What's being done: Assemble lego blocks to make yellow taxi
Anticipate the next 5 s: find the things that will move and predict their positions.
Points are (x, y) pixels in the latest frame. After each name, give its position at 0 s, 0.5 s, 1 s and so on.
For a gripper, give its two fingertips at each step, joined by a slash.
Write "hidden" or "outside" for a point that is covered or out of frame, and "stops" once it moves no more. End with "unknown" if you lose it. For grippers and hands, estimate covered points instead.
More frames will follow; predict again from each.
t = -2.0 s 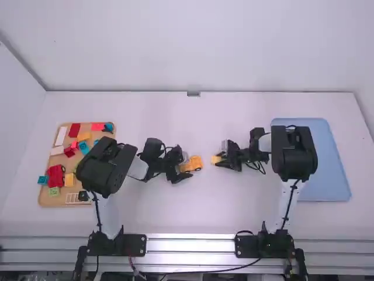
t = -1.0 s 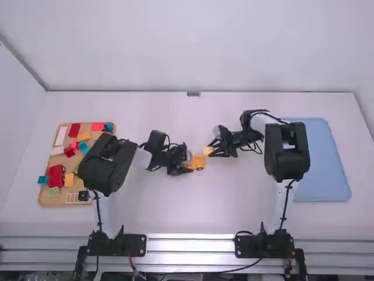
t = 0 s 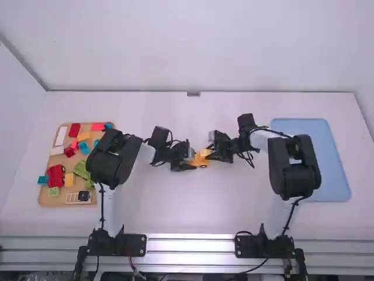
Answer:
yellow lego brick: (206, 153) (205, 156) (203, 158) stops
robot's right gripper: (205, 157)/(205, 150) (203, 162)/(203, 156) (204, 163)/(204, 157) (203, 164)/(203, 157) (204, 168)/(204, 155) (206, 159)/(206, 159) (206, 159)/(206, 159) (205, 159)/(205, 159) (199, 160)/(199, 160) stops

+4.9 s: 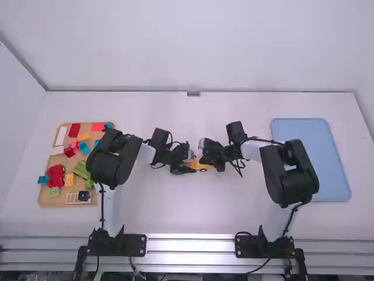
robot's left gripper: (196, 158)/(196, 170) (196, 158)/(195, 170) (196, 158)/(195, 170) (195, 158)/(195, 170) (194, 157)/(194, 169) (195, 157)/(195, 169) (191, 153)/(191, 173) (155, 137)/(163, 158) (94, 141)/(121, 138) (36, 180)/(60, 155) (20, 196)/(36, 169)
robot's right gripper: (200, 162)/(200, 162) (205, 160)/(205, 160) (204, 157)/(204, 157) (203, 158)/(203, 158) (202, 157)/(202, 157) (206, 141)/(208, 129) (205, 142)/(213, 122) (205, 138)/(213, 117) (204, 134)/(212, 113) (204, 128)/(213, 106) (209, 125)/(219, 104)

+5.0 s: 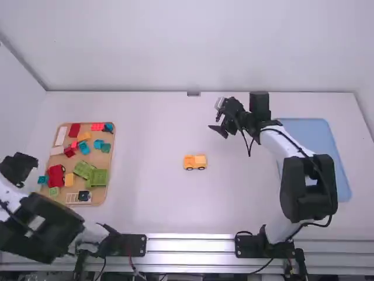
yellow curved lego brick: (69, 180) (69, 180) (69, 180) (69, 180) (69, 180) (69, 180) (70, 179) (70, 177) (70, 174) (69, 170) hidden
robot's left gripper: (20, 196)/(36, 169) (41, 160)/(65, 146) (57, 176)/(72, 171) (61, 185)/(74, 180) (64, 185)/(75, 181) (65, 185)/(76, 181) (64, 183)/(75, 180) (68, 184)/(76, 181) (68, 184)/(77, 182) (67, 181)/(74, 179) (92, 128)/(99, 130)
robot's right gripper: (209, 125)/(219, 104) (207, 126)/(216, 105) (206, 123)/(215, 101) (206, 123)/(215, 101) (206, 121)/(216, 99) (206, 121)/(216, 99) (206, 121)/(216, 99) (205, 120)/(216, 98) (205, 120)/(216, 98) (205, 118)/(216, 97) (196, 111)/(206, 88)

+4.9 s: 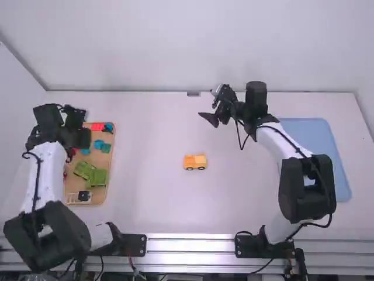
yellow curved lego brick: hidden (153, 115) (166, 113) (169, 113) (169, 113) (170, 111) (176, 109) (200, 125) (193, 136) (180, 151) (169, 163)
robot's left gripper: (80, 137)/(88, 138) (147, 112)/(151, 118) (172, 110)/(174, 117) (172, 111)/(174, 117) (172, 111)/(174, 117) (172, 110)/(175, 119) (165, 112)/(176, 128) (142, 115)/(161, 124) (110, 99)/(138, 106) (79, 131)/(111, 127) (75, 138)/(107, 132)
robot's right gripper: (199, 113)/(210, 92) (181, 118)/(179, 95) (177, 119)/(171, 99) (174, 117)/(170, 103) (171, 117)/(168, 107) (170, 115)/(168, 108) (172, 102)/(173, 97) (195, 120)/(200, 117) (185, 136)/(189, 131) (166, 152)/(167, 146) (164, 166)/(164, 160)

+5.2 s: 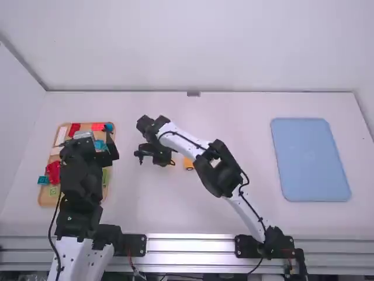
yellow curved lego brick: (169, 161) (170, 160) (170, 160) (170, 160) (170, 160) (170, 160) (170, 160) (170, 160) (170, 159) (170, 158) (172, 154)
robot's left gripper: (75, 138)/(107, 132) (75, 137)/(107, 132) (86, 133)/(118, 134) (131, 126)/(153, 138) (165, 136)/(171, 158) (170, 148)/(174, 168) (167, 150)/(171, 168) (169, 150)/(173, 168) (170, 153)/(172, 167) (171, 155)/(172, 161) (171, 148)/(172, 155)
robot's right gripper: (163, 164)/(163, 158) (164, 168)/(166, 148) (171, 126)/(180, 106) (178, 121)/(192, 103) (205, 125)/(221, 108) (209, 136)/(223, 119) (208, 137)/(220, 119) (208, 136)/(220, 118) (208, 135)/(220, 116) (208, 135)/(220, 116) (206, 145)/(214, 124)

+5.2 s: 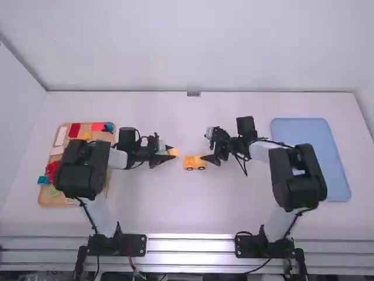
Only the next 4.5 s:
yellow curved lego brick: (172, 152) (182, 157) (185, 157) (185, 157) (185, 159) (187, 162) stops
robot's left gripper: (174, 149)/(175, 156) (183, 154)/(184, 161) (187, 153)/(188, 160) (187, 155)/(187, 162) (187, 157)/(187, 164) (190, 161)/(190, 168) stops
robot's right gripper: (201, 156)/(205, 134) (197, 168)/(197, 146) (195, 173)/(194, 153) (195, 171)/(195, 154) (195, 169)/(195, 156) (196, 172)/(195, 159) stops

